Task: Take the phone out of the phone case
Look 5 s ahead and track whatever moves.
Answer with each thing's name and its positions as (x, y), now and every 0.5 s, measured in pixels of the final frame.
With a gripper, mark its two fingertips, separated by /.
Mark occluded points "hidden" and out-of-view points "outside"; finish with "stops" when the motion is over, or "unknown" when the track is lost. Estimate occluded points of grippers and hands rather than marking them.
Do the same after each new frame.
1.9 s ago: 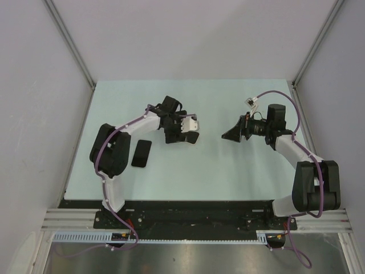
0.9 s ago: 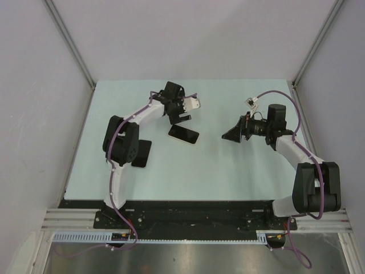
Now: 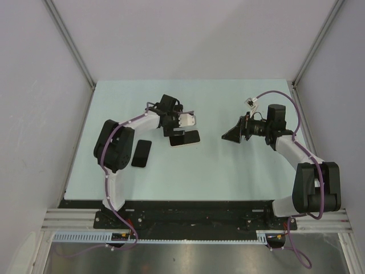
black-screen phone: (185, 138) (186, 140) (186, 140) (186, 140) (186, 140) (186, 140) (186, 140) (186, 140) (187, 140) (190, 140) (195, 138)
pale pink phone case: (185, 138) (186, 140) (186, 140) (186, 140) (186, 140) (186, 140) (186, 140) (186, 140) (187, 140) (190, 140) (195, 138)
robot's left gripper: (172, 116)/(173, 133) (179, 117)/(183, 134) (185, 133)/(189, 149) (182, 134)/(187, 149) (182, 134)/(187, 148) (181, 134)/(187, 148) (182, 134)/(187, 148) (183, 137)/(187, 148) (183, 137)/(187, 148) (186, 140)/(190, 151) (189, 139)/(193, 150)

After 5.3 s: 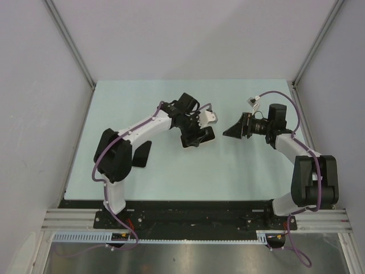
black-screen phone: (198, 137) (207, 142) (209, 140) (209, 143) (209, 145) (210, 146) (215, 140) (221, 132) (226, 124) (220, 126) (216, 127)
pale pink phone case: (198, 137) (207, 142) (209, 140) (209, 143) (209, 145) (210, 146) (215, 140) (221, 132) (226, 123) (220, 125) (216, 127)
robot's left gripper: (194, 133)/(198, 146) (203, 136)/(206, 150) (205, 135)/(208, 149) (206, 139)/(209, 153) (205, 138)/(208, 152) (207, 137)/(208, 141) (192, 111)/(199, 131) (197, 119)/(200, 138) (200, 124)/(201, 138) (206, 123)/(206, 137) (208, 125)/(209, 138)
robot's right gripper: (224, 133)/(228, 132) (222, 134)/(225, 134) (216, 140)/(218, 140) (215, 141)/(217, 141) (215, 142)/(215, 142) (215, 144)/(215, 144) (221, 138)/(221, 138) (231, 129)/(232, 128) (234, 123)/(234, 122) (224, 127)/(224, 126) (224, 127)/(224, 126)

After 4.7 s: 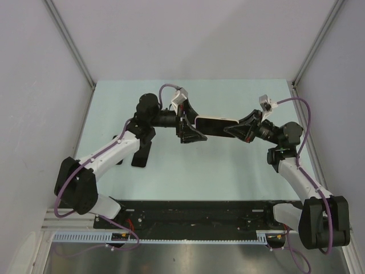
robot's left gripper: (207, 124)/(207, 138) (208, 125)/(210, 137) (210, 128)/(211, 136) (210, 128)/(212, 134) (211, 127)/(213, 136) (212, 128)/(214, 136) (214, 131)/(215, 137) (214, 131)/(215, 139) (213, 132)/(215, 140) (212, 131)/(214, 140) (212, 136)/(212, 138)

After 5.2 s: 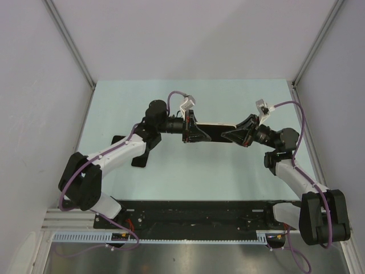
black-screen phone: (215, 133) (214, 132) (209, 132) (204, 138) (198, 130) (201, 134) (203, 136) stops
pale pink phone case: (215, 132) (214, 131) (209, 131) (204, 137) (198, 129) (201, 134) (203, 136) stops
robot's left gripper: (211, 137)/(212, 139) (211, 136)/(211, 137) (207, 136)/(207, 137) (201, 142)/(201, 144) (196, 133)/(196, 134) (201, 140)/(201, 142) (201, 140)/(201, 141) (202, 140)/(201, 142) (202, 141)/(202, 142) stops
robot's right gripper: (222, 132)/(222, 131) (222, 131)/(225, 126) (228, 127)/(230, 120) (228, 121)/(229, 116) (229, 122)/(231, 116) (226, 123)/(228, 119) (224, 125)/(225, 122) (222, 127)/(223, 125) stops

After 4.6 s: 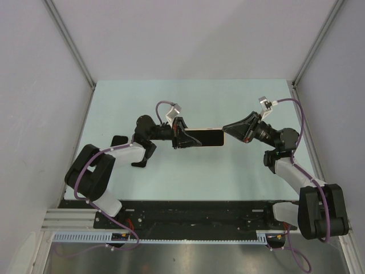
black-screen phone: (204, 138) (205, 138) (205, 139) (206, 139) (210, 148) (203, 138) (201, 135) (200, 135) (200, 135) (201, 136) (203, 141)
pale pink phone case: (204, 137) (205, 138) (205, 138) (206, 139) (210, 147) (203, 138) (201, 134) (200, 134) (200, 135) (201, 136) (203, 141)
robot's left gripper: (202, 142)/(202, 144) (203, 143)/(203, 144) (204, 143)/(204, 145) (204, 144)/(204, 145) (207, 150)/(206, 152) (201, 141)/(201, 142) (198, 138)/(198, 139) (198, 138)/(198, 140) (198, 139)/(198, 140) (200, 141)/(200, 143) (201, 145)/(201, 146)
robot's right gripper: (223, 127)/(223, 127) (224, 127)/(224, 127) (225, 126)/(225, 126) (225, 126)/(225, 126) (227, 123)/(227, 123) (227, 127)/(228, 123) (224, 132)/(226, 127) (220, 143)/(222, 136) (219, 148)/(221, 141) (219, 149)/(220, 142) (219, 154)/(219, 149)

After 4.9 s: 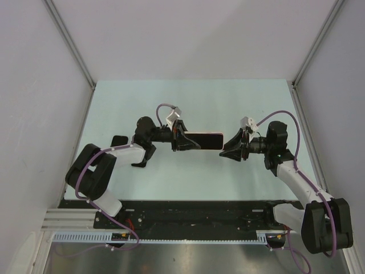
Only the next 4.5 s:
black-screen phone: (203, 141) (203, 142) (204, 143) (205, 144) (205, 146) (206, 149) (207, 150) (209, 151) (211, 151) (211, 147)
pale pink phone case: (203, 140) (203, 141) (204, 142) (205, 144) (205, 146) (206, 148) (207, 149) (209, 150) (211, 150) (211, 146)
robot's left gripper: (201, 145)/(201, 146) (202, 146)/(201, 148) (202, 147)/(202, 148) (203, 149)/(202, 150) (203, 152)/(203, 153) (204, 154)/(203, 155) (204, 155)/(204, 157) (207, 157)/(206, 159) (209, 155)/(208, 157) (210, 153)/(209, 155)
robot's right gripper: (219, 154)/(219, 148) (219, 154)/(219, 151) (219, 154)/(219, 152) (219, 156)/(219, 153) (219, 158)/(219, 156) (219, 160)/(219, 158) (219, 162)/(219, 160) (220, 161)/(220, 159) (222, 159)/(222, 156) (224, 157)/(223, 152)

